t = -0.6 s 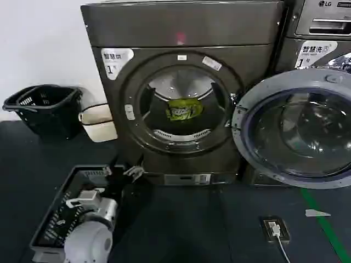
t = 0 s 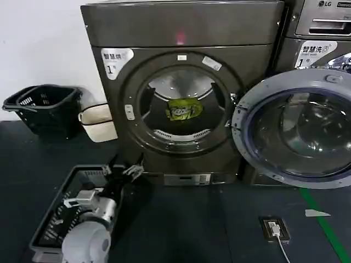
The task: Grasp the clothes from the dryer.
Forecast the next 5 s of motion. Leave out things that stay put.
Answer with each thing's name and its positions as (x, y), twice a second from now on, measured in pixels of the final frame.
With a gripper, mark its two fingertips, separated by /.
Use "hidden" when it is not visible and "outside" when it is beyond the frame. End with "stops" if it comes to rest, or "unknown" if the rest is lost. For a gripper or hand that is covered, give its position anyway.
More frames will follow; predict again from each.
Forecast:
yellow-green printed garment: (184, 109) (178, 109) (172, 109) (165, 110) (160, 110) (158, 113) (157, 117) (156, 121) (155, 128) (153, 134) (151, 141)

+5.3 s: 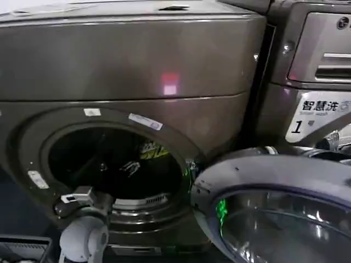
yellow-green printed garment: (150, 146) (144, 157) hidden hidden hidden hidden hidden hidden hidden hidden hidden
black two-finger gripper: (112, 151)/(139, 150) (112, 151)/(139, 150) (112, 150)/(138, 148) (109, 147)/(133, 146) (107, 148)/(129, 147) (105, 154)/(124, 154) (103, 159)/(121, 159) (106, 159)/(117, 159) (110, 158)/(114, 158) (109, 156)/(114, 156) (114, 151)/(118, 151)

